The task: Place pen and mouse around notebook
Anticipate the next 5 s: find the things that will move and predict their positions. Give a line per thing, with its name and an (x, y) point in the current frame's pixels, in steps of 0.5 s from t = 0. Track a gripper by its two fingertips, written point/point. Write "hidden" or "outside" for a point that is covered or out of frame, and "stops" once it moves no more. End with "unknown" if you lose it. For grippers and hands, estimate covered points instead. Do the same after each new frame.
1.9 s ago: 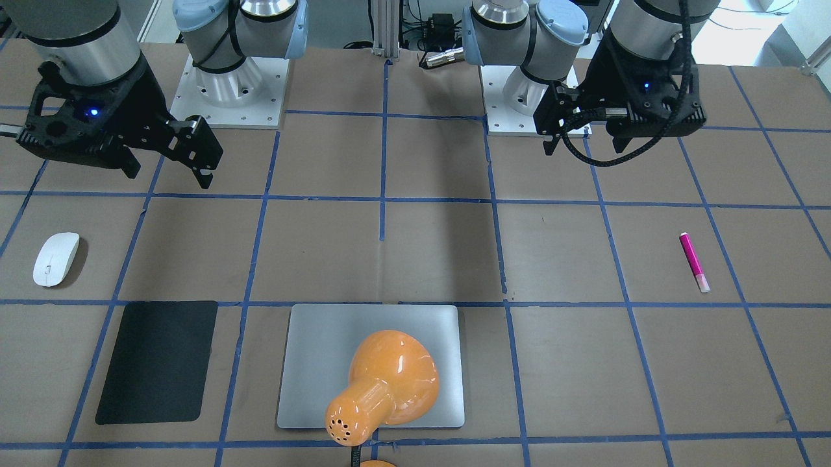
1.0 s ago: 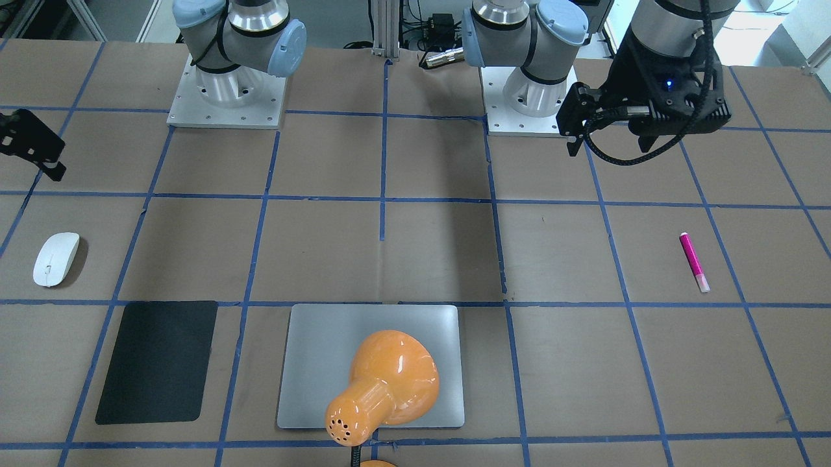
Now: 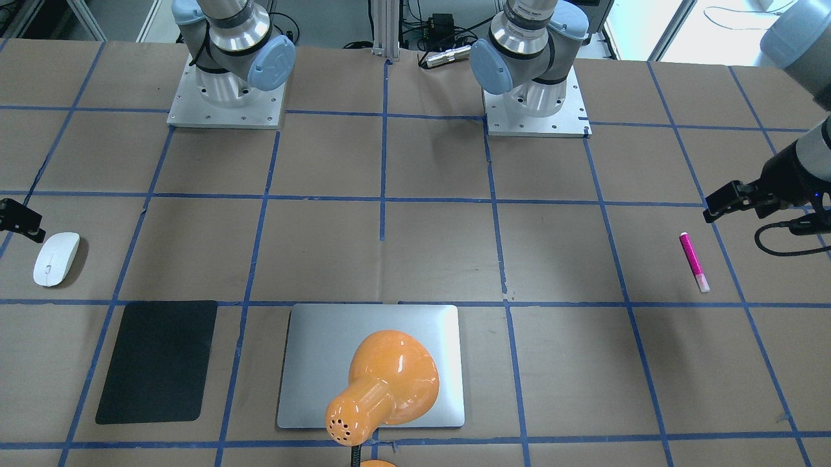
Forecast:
white computer mouse: (56, 258) (56, 258) (56, 258) (46, 264) (35, 271) (30, 281) (91, 323) (143, 357) (150, 357) (157, 358) (157, 358)
pink pen: (695, 262) (695, 262) (695, 262) (697, 261) (701, 260) (700, 258) (653, 248) (600, 238) (518, 233) (435, 228) (384, 235)
robot's left gripper: (753, 213)/(704, 217) (740, 243)/(697, 247) (720, 246)/(684, 251) (711, 253)/(680, 257) (697, 258)/(687, 260) (698, 254)/(691, 255) (660, 239)/(653, 241) (597, 235)/(590, 238) (502, 231)/(497, 236) (430, 224)/(426, 231) (376, 231)/(374, 238)
robot's right gripper: (37, 237)/outside (66, 257)/(17, 258) (77, 261)/(31, 261) (77, 259)/(33, 259) (67, 262)/(35, 262) (52, 281)/(17, 281) (106, 331)/(70, 331) (169, 353)/(135, 352) (176, 355)/(140, 354) (175, 349)/(123, 348) (170, 289)/(112, 283)

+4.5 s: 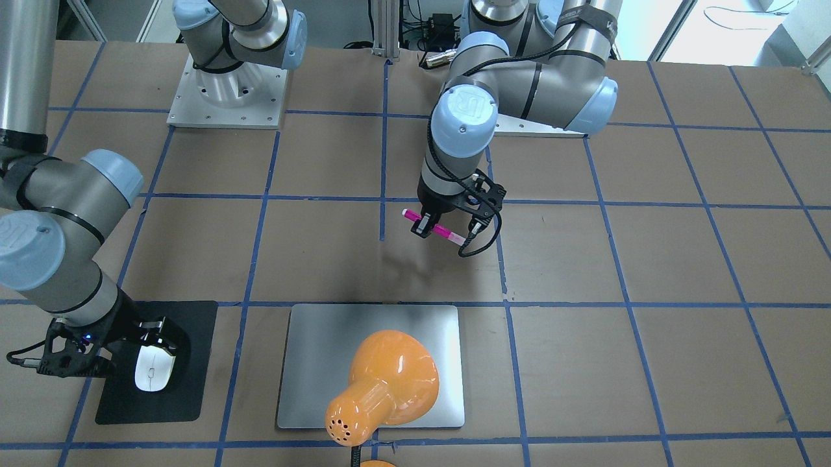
pink pen: (435, 228) (384, 235) (379, 237) (379, 239) (386, 242) stops
robot's left gripper: (430, 224)/(426, 231) (376, 231)/(374, 238) (367, 235)/(366, 242) (374, 235)/(372, 242) (380, 235)/(378, 242) (401, 231)/(390, 264) (431, 228)/(411, 267) (503, 209)/(466, 238) (557, 197)/(507, 211) (588, 180)/(527, 177) (606, 182)/(542, 173)
robot's right gripper: (175, 349)/(123, 348) (170, 289)/(112, 283) (189, 196)/(130, 188) (212, 163)/(151, 155) stops

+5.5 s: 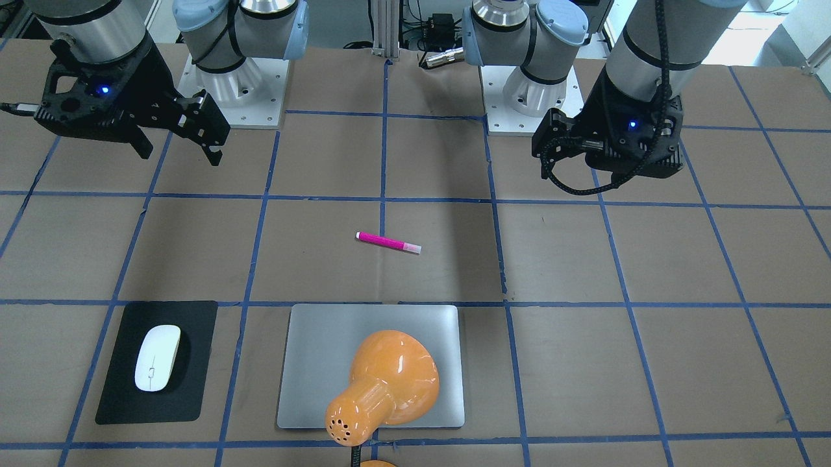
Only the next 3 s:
robot's left gripper: (610, 183)/(546, 175) (615, 181)/(552, 177) (618, 180)/(555, 180) (615, 179)/(553, 179) (617, 179)/(554, 179) (622, 178)/(558, 177) (625, 172)/(560, 172)

